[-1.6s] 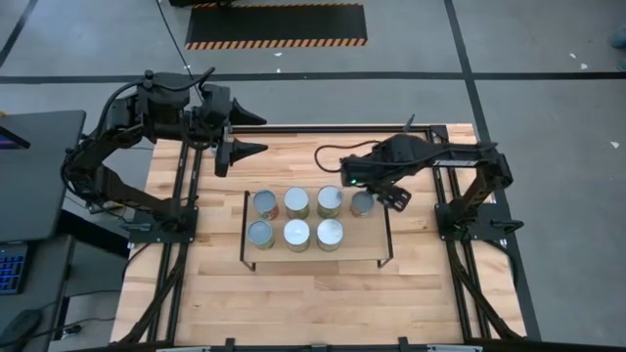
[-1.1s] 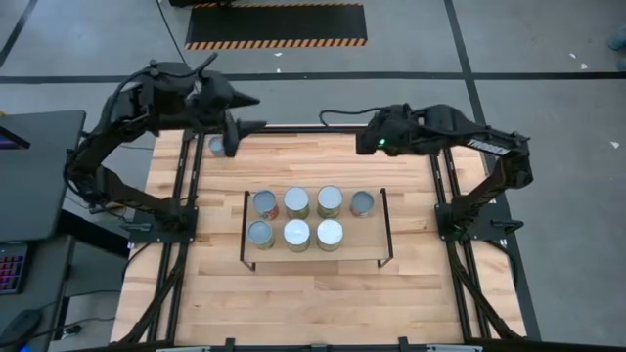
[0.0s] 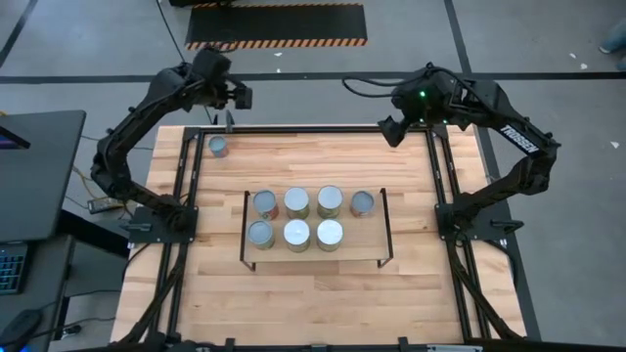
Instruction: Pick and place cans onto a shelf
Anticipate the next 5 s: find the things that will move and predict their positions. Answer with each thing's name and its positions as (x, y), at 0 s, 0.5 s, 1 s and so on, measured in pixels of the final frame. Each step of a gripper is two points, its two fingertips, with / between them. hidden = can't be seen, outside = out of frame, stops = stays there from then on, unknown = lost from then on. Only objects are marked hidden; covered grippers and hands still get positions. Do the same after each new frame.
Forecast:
small can with blue and red label: (218, 147) (218, 147) (218, 150) (219, 157) (220, 164) (220, 170) (217, 176) (214, 182) (243, 156) (272, 130) (300, 105)
robot's left gripper: (226, 98)/(245, 99) (210, 129)/(229, 127) (207, 138)/(224, 133) (206, 139)/(224, 134) (213, 147)/(229, 142) (212, 155)/(230, 154) (209, 169)/(227, 169) (204, 181)/(223, 180) (210, 182)/(227, 182) (234, 134)/(249, 142) (293, 94)/(303, 117)
robot's right gripper: (377, 123)/(393, 107) (375, 127)/(390, 110) (367, 123)/(383, 108) (353, 131)/(368, 116) (349, 137)/(363, 123) (351, 138)/(364, 123) (350, 138)/(364, 122) (351, 138)/(364, 123) (351, 139)/(364, 124) (366, 117)/(379, 101) (346, 119)/(348, 100)

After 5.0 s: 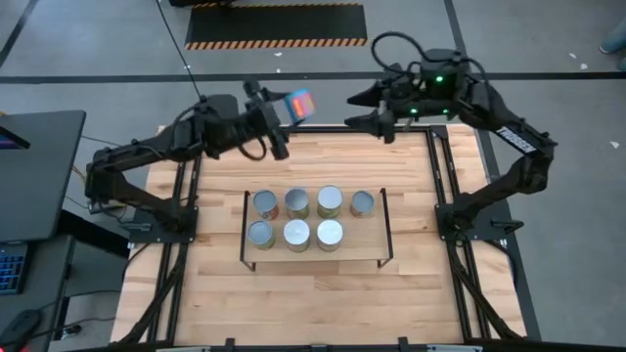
small can with blue and red label: (300, 105) (315, 120) (329, 135) (331, 138) (353, 143) (366, 184) (373, 225) (370, 231) (367, 235) stops
robot's left gripper: (293, 94)/(303, 117) (323, 114)/(328, 137) (328, 122)/(330, 143) (328, 122)/(330, 145) (305, 105)/(316, 132) (264, 107)/(283, 124) (269, 124)/(286, 142) (271, 145)/(286, 164) stops
robot's right gripper: (346, 119)/(348, 100) (323, 140)/(321, 124) (315, 138)/(314, 126) (315, 136)/(314, 126) (335, 142)/(330, 125) (358, 205)/(349, 182) (360, 239)/(356, 217) (358, 244)/(355, 223) (353, 247)/(350, 226) (352, 247)/(350, 225) (354, 243)/(350, 216)

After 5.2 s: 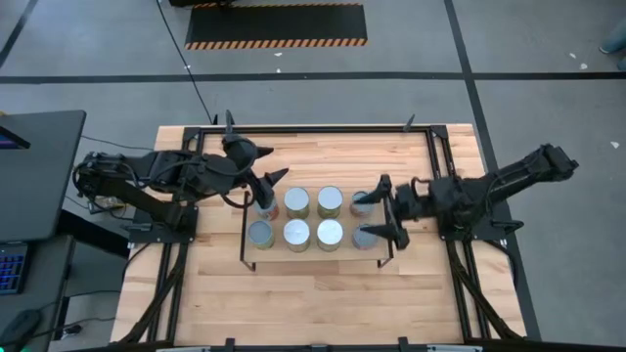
robot's left gripper: (273, 149)/(288, 168) (252, 148)/(258, 159) (236, 171)/(236, 171) (237, 183)/(238, 185) (233, 187)/(234, 190) (242, 196)/(242, 198) (243, 210)/(243, 213) stops
robot's right gripper: (360, 229)/(354, 203) (382, 179)/(380, 167) (398, 169)/(398, 169) (400, 175)/(400, 173) (402, 184)/(402, 181) (390, 199)/(390, 196) stops

